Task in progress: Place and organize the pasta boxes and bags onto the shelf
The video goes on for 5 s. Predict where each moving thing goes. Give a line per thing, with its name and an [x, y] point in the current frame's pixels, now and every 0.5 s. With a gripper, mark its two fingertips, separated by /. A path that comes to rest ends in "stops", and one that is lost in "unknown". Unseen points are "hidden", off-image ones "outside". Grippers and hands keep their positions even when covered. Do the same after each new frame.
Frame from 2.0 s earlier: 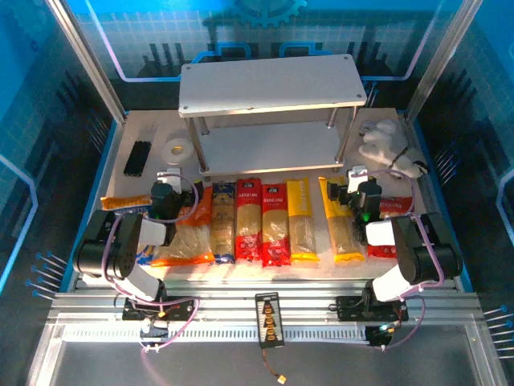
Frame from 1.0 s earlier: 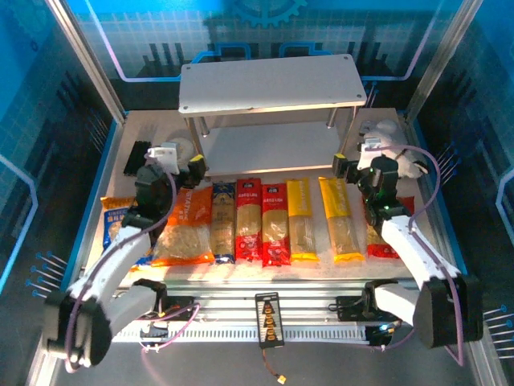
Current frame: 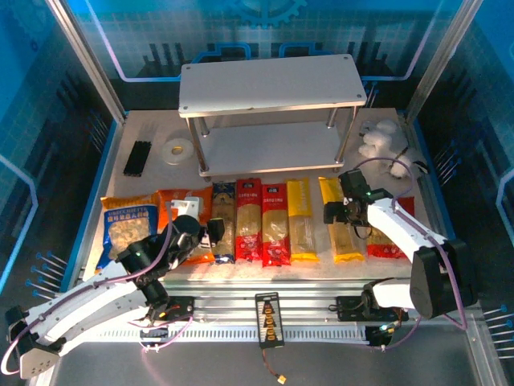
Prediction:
yellow spaghetti bag: [341, 219] [341, 219] [341, 219] [341, 219] [337, 216] [330, 186] [323, 157] [313, 145] stops
robot's right gripper: [331, 217]/[360, 219] [327, 221]/[355, 222] [327, 226]/[354, 226] [329, 228]/[350, 228] [338, 224]/[339, 224] [336, 210]/[340, 210] [323, 168]/[327, 168] [315, 156]/[319, 156] [315, 153]/[319, 153] [305, 146]/[321, 144] [306, 154]/[328, 153]

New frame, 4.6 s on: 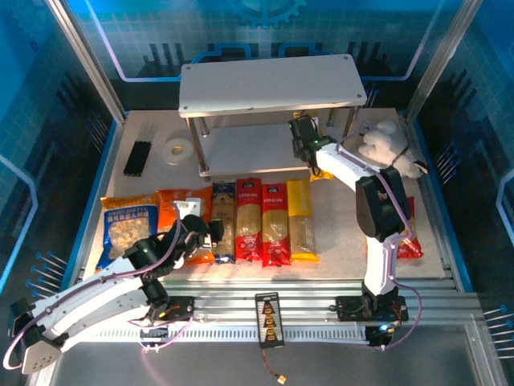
dark blue spaghetti bag: [223, 222] [223, 222] [223, 222] [223, 222] [223, 222] [225, 220] [223, 220] [223, 185] [222, 150] [223, 148] [224, 146]
robot's left gripper: [196, 220]/[218, 222] [208, 224]/[229, 227] [212, 229]/[234, 229] [208, 229]/[230, 227] [211, 232]/[235, 231] [221, 230]/[231, 230] [220, 229]/[225, 229] [218, 199]/[222, 199] [220, 161]/[225, 161] [222, 158]/[226, 158] [222, 153]/[227, 153]
robot's right gripper: [303, 146]/[323, 144] [305, 158]/[329, 157] [298, 185]/[323, 182] [301, 190]/[326, 187] [303, 191]/[328, 188] [306, 193]/[332, 191] stops

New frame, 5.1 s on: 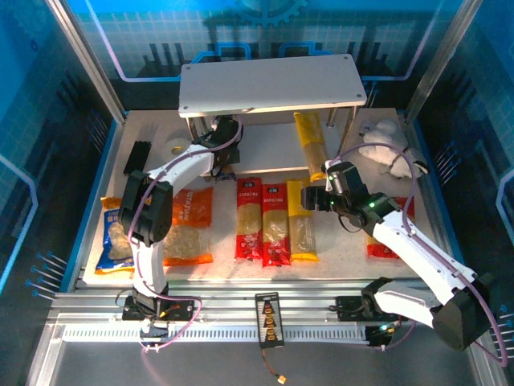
yellow spaghetti bag: [301, 220] [301, 220] [301, 220] [301, 220] [301, 220] [301, 219] [302, 218] [304, 217] [312, 227] [302, 192] [291, 151]
robot's left gripper: [220, 153]/[228, 153] [216, 149]/[230, 149] [229, 176]/[245, 178] [220, 220]/[236, 222] [215, 227]/[231, 227] stops
robot's right gripper: [306, 194]/[331, 192] [307, 196]/[332, 194] [307, 209]/[332, 207] [296, 228]/[320, 224] [289, 232]/[315, 228] [287, 233]/[313, 229] [294, 232]/[314, 229] [305, 228]/[307, 228] [314, 239]/[318, 239] [298, 208]/[302, 207] [291, 165]/[295, 164]

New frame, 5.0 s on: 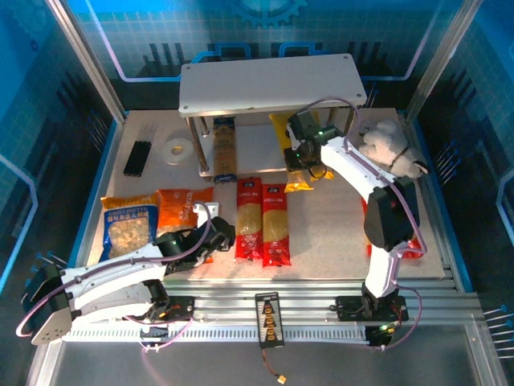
robot's left gripper: [213, 229]/[229, 229] [212, 229]/[229, 229] [211, 229]/[227, 230] [211, 229]/[227, 230] [210, 230]/[227, 230] [208, 222]/[226, 223] [208, 215]/[226, 215] [207, 214]/[226, 214] [207, 215]/[225, 215] stops
robot's right gripper: [291, 165]/[295, 164] [291, 160]/[294, 159] [294, 156]/[297, 155] [295, 152]/[301, 150] [288, 148]/[306, 144] [315, 144]/[337, 145] [345, 144]/[366, 151] [342, 137]/[362, 145] [342, 132]/[355, 138] [344, 135]/[348, 136] [348, 148]/[352, 149]

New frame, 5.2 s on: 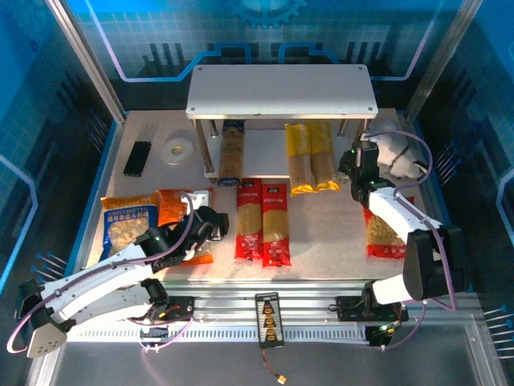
red spaghetti bag: [249, 220] [249, 220] [249, 220] [249, 220] [249, 219] [250, 218] [250, 217] [245, 223] [243, 216] [251, 184] [254, 160]
robot's left gripper: [204, 216]/[222, 216] [209, 225]/[226, 225] [224, 235]/[242, 238] [240, 233]/[260, 236] [238, 234]/[259, 237] [245, 235]/[258, 236] [248, 233]/[250, 233] [242, 240]/[244, 240] [233, 238]/[236, 239] [251, 206]/[254, 207] [251, 179]/[253, 179]
robot's right gripper: [352, 155]/[355, 156] [350, 154]/[368, 160] [338, 180]/[362, 185] [312, 218]/[336, 216] stops

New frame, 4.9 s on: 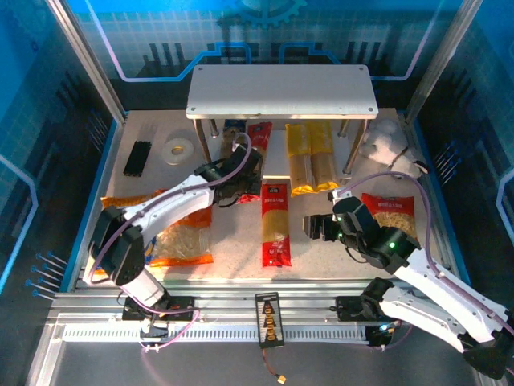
red spaghetti bag: [254, 162] [255, 150] [256, 153] stops
red spaghetti bag: [275, 225] [275, 225] [275, 225] [275, 225] [275, 225] [275, 225] [275, 225] [275, 225] [275, 225] [271, 235] [286, 239]
robot's left gripper: [251, 181]/[254, 181] [252, 168]/[255, 168] [249, 167]/[258, 168] [244, 164]/[261, 165] [241, 190]/[258, 195] [207, 224]/[224, 226] [203, 227]/[220, 229] [196, 229]/[213, 230] stops
robot's right gripper: [309, 219]/[334, 216] [309, 219]/[334, 215] [309, 218]/[334, 214] [307, 221]/[334, 217] [288, 239]/[314, 231] [274, 245]/[302, 238] [260, 243]/[288, 237] [263, 242]/[291, 237] [267, 243]/[288, 238] [273, 248]/[276, 247] [291, 258]/[296, 257]

